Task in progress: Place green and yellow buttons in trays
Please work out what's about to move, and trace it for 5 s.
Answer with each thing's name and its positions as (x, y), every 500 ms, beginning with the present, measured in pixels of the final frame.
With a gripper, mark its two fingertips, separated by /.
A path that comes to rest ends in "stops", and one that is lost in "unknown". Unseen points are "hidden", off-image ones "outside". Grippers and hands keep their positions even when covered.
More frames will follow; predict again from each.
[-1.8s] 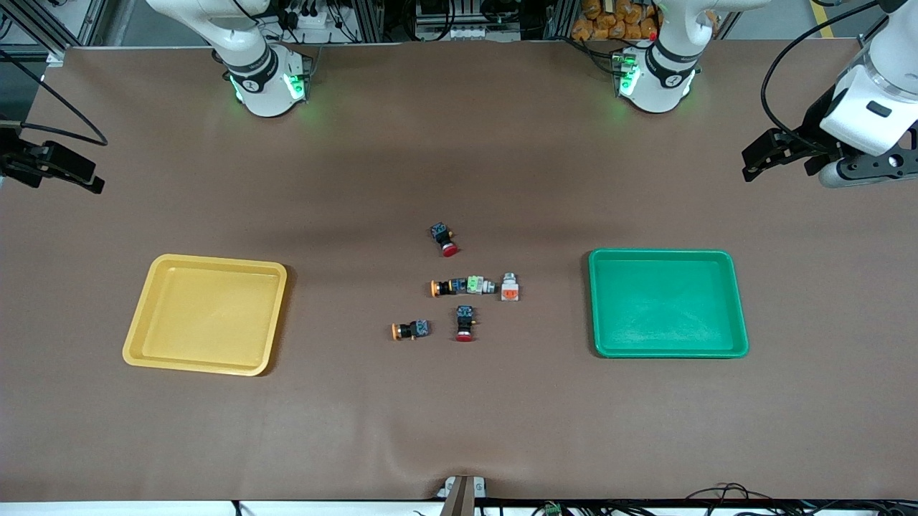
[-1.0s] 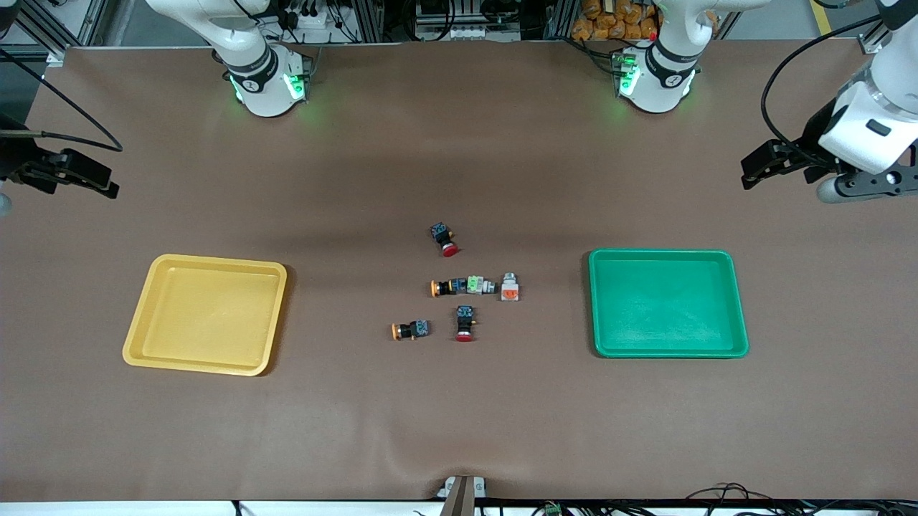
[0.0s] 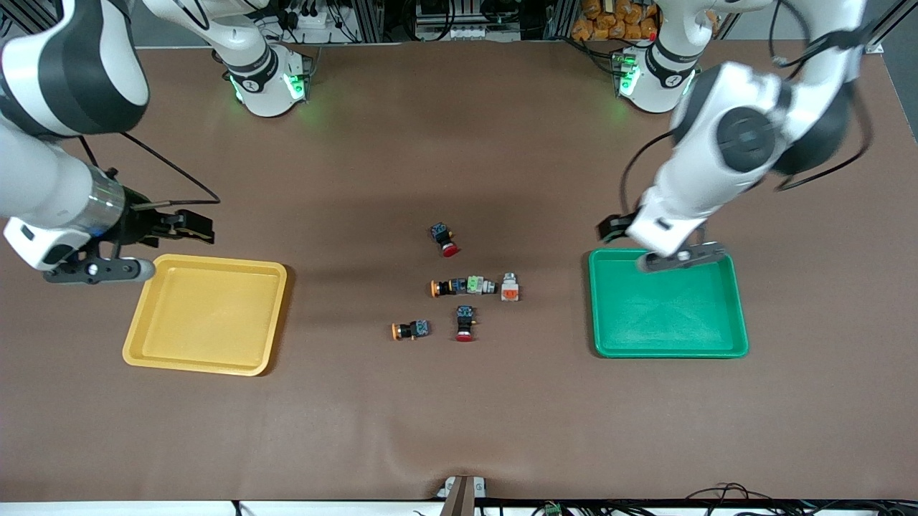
white button with orange block: (509, 287) (509, 287) (509, 287) (509, 287) hidden hidden hidden hidden hidden hidden (694, 307)
robot's left gripper: (608, 242)/(654, 234) (527, 280)/(566, 271) (500, 287)/(537, 281) (501, 286)/(534, 282) (499, 287)/(529, 284) (510, 292)/(525, 290) (576, 299)/(593, 294) (659, 306)/(676, 300) (686, 304)/(705, 297) (646, 305)/(684, 293) (543, 287)/(578, 270)
robot's right gripper: (160, 242)/(211, 239) (248, 265)/(294, 256) (346, 292)/(385, 289) (378, 282)/(409, 303) (409, 295)/(429, 325) (404, 308)/(422, 338) (403, 310)/(422, 335) (406, 313)/(424, 328) (406, 323)/(417, 332) (406, 328)/(416, 336) (407, 337)/(416, 343)

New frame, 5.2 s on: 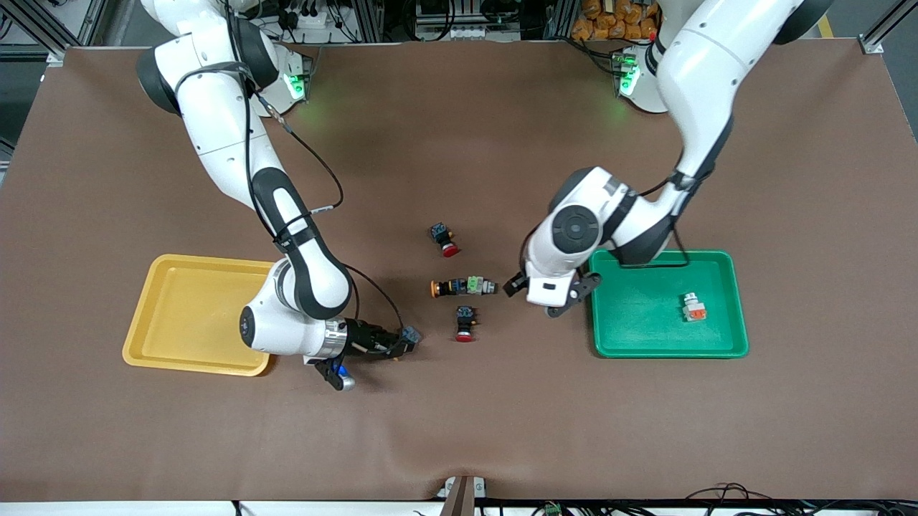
white button with green block: (482, 285) (482, 285) (482, 285) (482, 285) (482, 285) (482, 285) hidden hidden hidden (634, 305) (634, 307)
yellow-capped black button: (403, 343) (370, 341) (293, 320) (270, 312) (258, 307) (248, 302) stops
robot's left gripper: (516, 288)/(546, 265) (495, 295)/(513, 263) (485, 296)/(495, 261) (482, 300)/(486, 266) (478, 299)/(483, 267) (478, 296)/(482, 282) (523, 317)/(529, 301) (588, 319)/(598, 305) (618, 315)/(630, 304) (631, 310)/(646, 300) (648, 321)/(680, 296)
robot's right gripper: (404, 340)/(413, 346) (371, 341)/(381, 346) (296, 315)/(307, 318) (211, 307)/(222, 309) (188, 299)/(211, 300) (181, 305)/(214, 303) (127, 300)/(167, 290) (127, 280)/(170, 268) (138, 247)/(186, 236) (99, 204)/(153, 194) (161, 189)/(211, 195)

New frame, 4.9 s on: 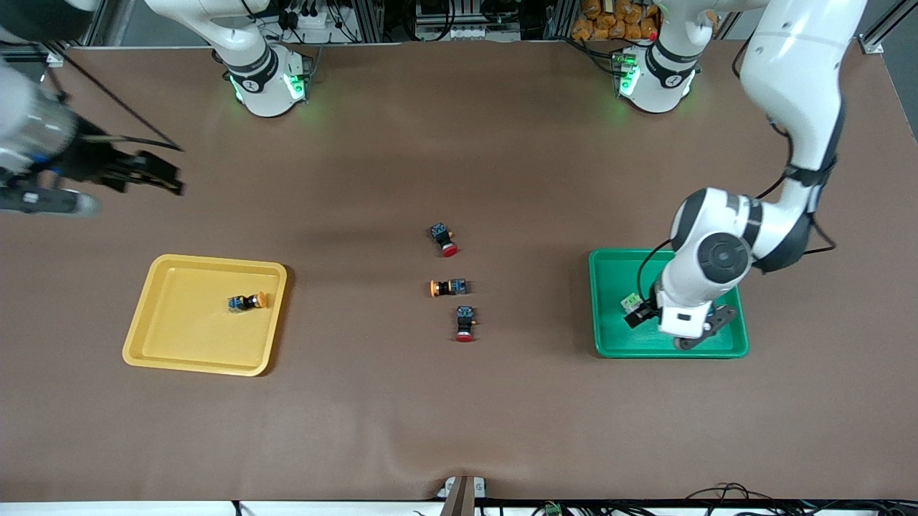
yellow-capped black button: (449, 287) (449, 287) (449, 287) (449, 287) (449, 287) (448, 288) (448, 288) (445, 290) (371, 297) (262, 305) (233, 312)
robot's left gripper: (638, 320)/(668, 297) (692, 306)/(732, 278) (721, 281)/(773, 262) (757, 263)/(813, 250) (764, 247)/(822, 234) (764, 232)/(821, 221) (768, 220)/(827, 211) (760, 210)/(820, 202) (760, 169)/(819, 160) (777, 167)/(836, 156) (795, 173)/(854, 162)
robot's right gripper: (131, 188)/(182, 190) (290, 210)/(332, 228) (405, 233)/(434, 258) (436, 249)/(459, 276) (432, 267)/(455, 292) (435, 276)/(458, 301) (437, 279)/(458, 300) (444, 290)/(453, 298) (373, 300)/(386, 306) (253, 311)/(268, 313) (179, 304)/(196, 303)

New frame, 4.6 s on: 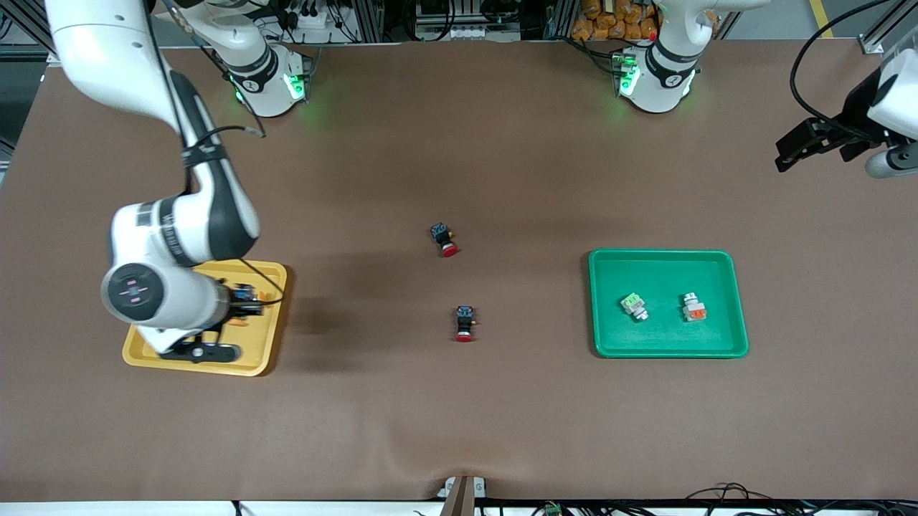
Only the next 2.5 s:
yellow-capped black button: (241, 307) (232, 313) (222, 319) stops
robot's left gripper: (781, 169)/(840, 158) (798, 173)/(855, 162) (803, 173)/(860, 162) (803, 173)/(860, 162) (791, 169)/(848, 159) (780, 164)/(839, 158)
robot's right gripper: (236, 310)/(251, 310) (171, 304)/(188, 302) (122, 287)/(172, 283) (83, 232)/(137, 226) (53, 173)/(108, 172) (37, 165)/(96, 168)

